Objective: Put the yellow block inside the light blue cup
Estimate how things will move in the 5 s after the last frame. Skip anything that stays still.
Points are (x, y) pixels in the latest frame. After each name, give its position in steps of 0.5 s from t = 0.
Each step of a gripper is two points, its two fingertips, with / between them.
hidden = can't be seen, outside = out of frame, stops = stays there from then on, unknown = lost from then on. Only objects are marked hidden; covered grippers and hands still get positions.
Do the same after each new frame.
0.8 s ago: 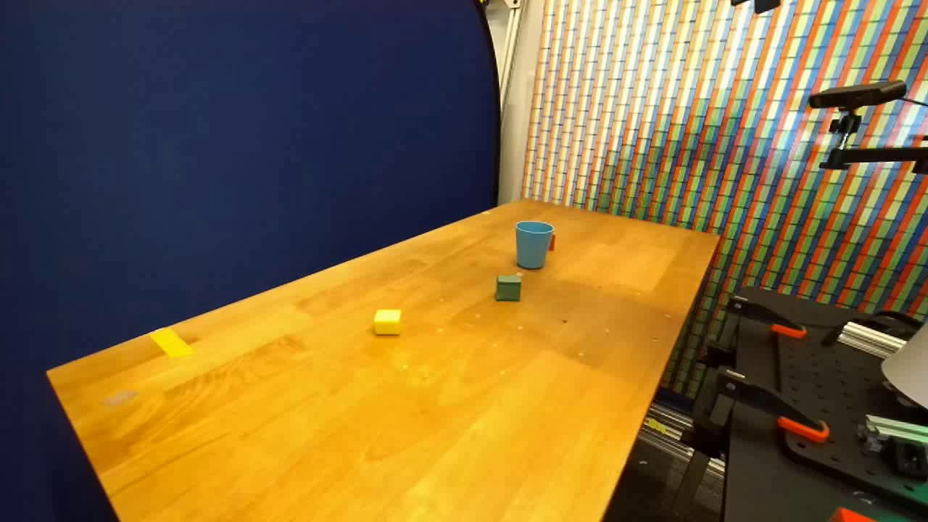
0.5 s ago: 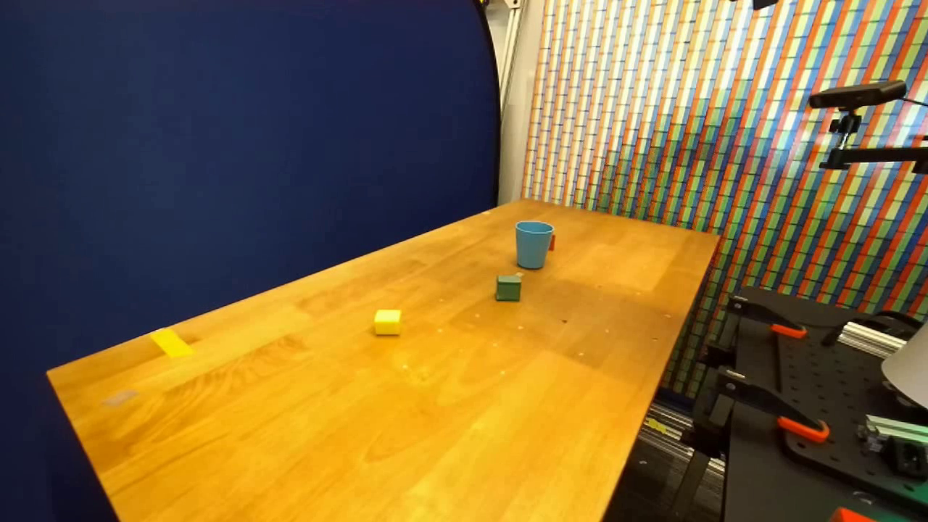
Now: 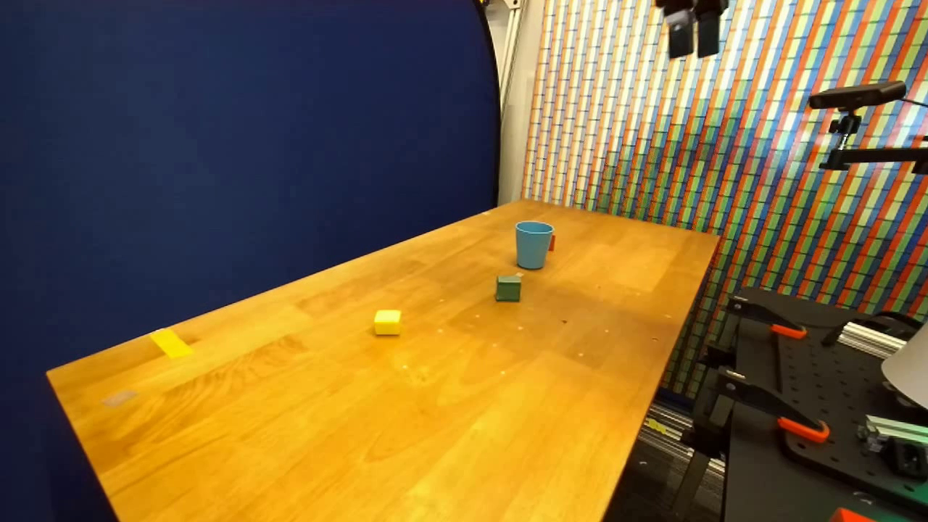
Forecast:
yellow block: (387, 322) (387, 322) (387, 322) (387, 322) hidden (388, 321) (401, 309) (439, 240) (498, 180) (533, 183) hidden
gripper: (704, 57)/(679, 60) (569, 178)/(544, 198) (499, 246)/(475, 273) (453, 288)/(430, 319) (424, 316)/(403, 353) (397, 317)/(381, 358) (395, 315)/(388, 332) (439, 241)/(429, 253) (503, 177)/(491, 186) (540, 184)/(528, 193) (547, 203)/(534, 213)

